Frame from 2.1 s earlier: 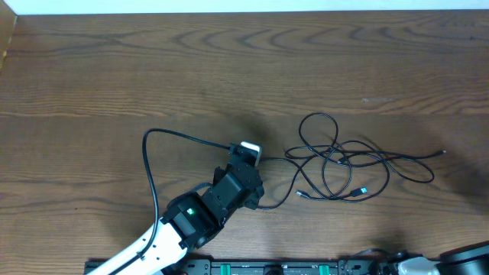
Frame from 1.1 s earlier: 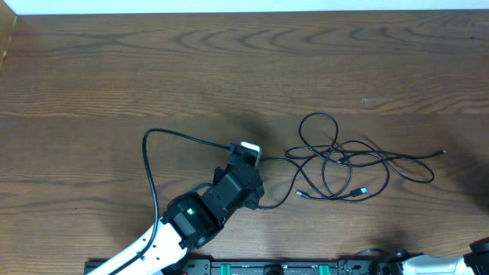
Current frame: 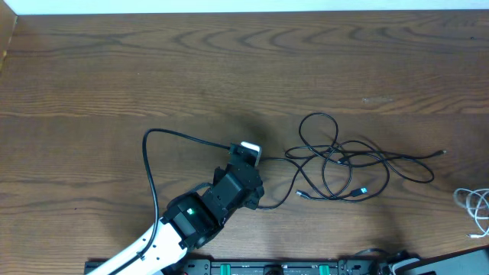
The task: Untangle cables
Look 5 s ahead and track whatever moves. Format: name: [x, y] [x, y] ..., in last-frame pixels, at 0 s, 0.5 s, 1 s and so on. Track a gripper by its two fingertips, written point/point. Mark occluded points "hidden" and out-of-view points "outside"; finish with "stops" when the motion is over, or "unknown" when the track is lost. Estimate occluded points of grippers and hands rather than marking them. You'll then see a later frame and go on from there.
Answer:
white cable: [475, 209] [468, 207] [461, 205] [461, 205] [461, 205] [461, 205] [461, 205] [461, 205] [464, 201] hidden hidden
robot's right gripper: outside outside/[477, 202] [482, 174]/[462, 208] [461, 187]/[450, 224] [454, 191]/[454, 229] [440, 207]/[440, 208] [452, 218]/[452, 218] [437, 208]/[437, 208] [445, 210]/[445, 210] [468, 206]/[468, 206] [481, 207]/[481, 207]

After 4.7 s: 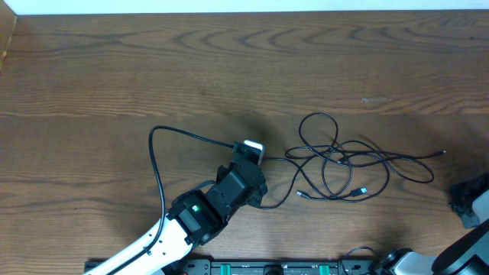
long black cable: [348, 161] [348, 161] [348, 161] [348, 161] [348, 161] [348, 161] [348, 161] [348, 161] [348, 161] [350, 157] [353, 152]
robot's left gripper: [252, 168]/[260, 171] [252, 168]/[260, 171] [252, 168]/[260, 171] [252, 168]/[260, 171] [252, 168]/[260, 171] [252, 168]/[260, 171] [242, 167]/[266, 175] [226, 159]/[252, 164] [205, 151]/[232, 152] [194, 149]/[231, 149] [194, 149]/[231, 149]
robot's right gripper: [467, 208]/[467, 208] outside outside outside outside outside [393, 108]/[420, 128] [315, 134]/[346, 128] [302, 158]/[327, 147] [316, 156]/[316, 156] [314, 146]/[314, 146]

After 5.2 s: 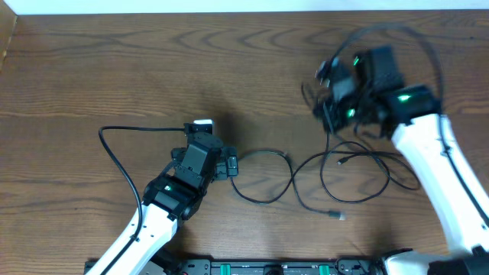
long black cable: [354, 150] [351, 137] [348, 123] [386, 127] [393, 143] [398, 147] [401, 144] stops
robot's right gripper: [315, 110]/[315, 110] outside outside outside outside outside outside [432, 55]/[460, 74] [354, 92]/[380, 82] [342, 125]/[365, 114] [337, 138]/[357, 127]

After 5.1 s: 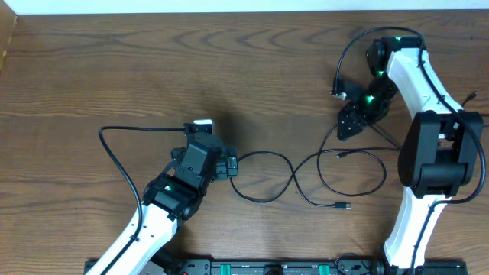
long black cable: [402, 143] [401, 145] [402, 121] [430, 92] [466, 99] [473, 104] [472, 108] [472, 113] [472, 110] [472, 105] [471, 103]
short black USB cable: [316, 170] [316, 170] [316, 168] [314, 166] [310, 161] stops
robot's right gripper: [341, 137]/[353, 130] [349, 140]/[349, 140] [368, 81]/[368, 81] [455, 40]/[455, 40] outside outside outside outside outside outside outside

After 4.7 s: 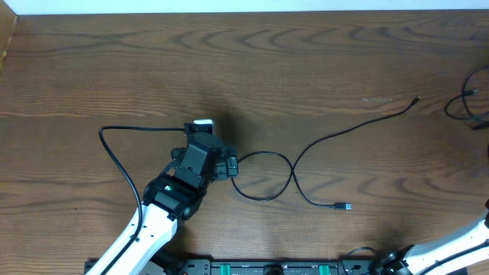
short black USB cable: [309, 160] [309, 160] [309, 160] [309, 160] [309, 160] [309, 160] [309, 160] [309, 160] [311, 163] [312, 156] [398, 109]
robot's right gripper: outside outside [400, 74]/[435, 69] [325, 123]/[346, 105] [282, 158]/[303, 137] [272, 180]/[294, 157] [274, 173]/[292, 158] [278, 170]/[290, 160] [286, 168]/[286, 167] [288, 156]/[288, 156] [371, 21]/[371, 21]

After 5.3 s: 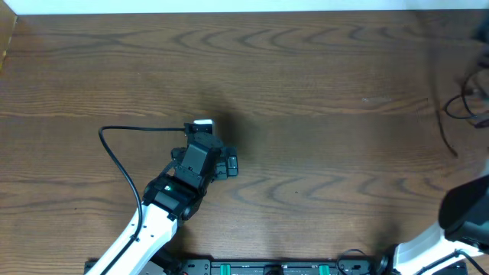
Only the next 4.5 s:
short black USB cable: [450, 80] [452, 111] [452, 119] stops
robot's right gripper: outside outside outside [472, 59]/outside [363, 85]/[401, 89] [296, 123]/[330, 115] [288, 129]/[321, 118] stops

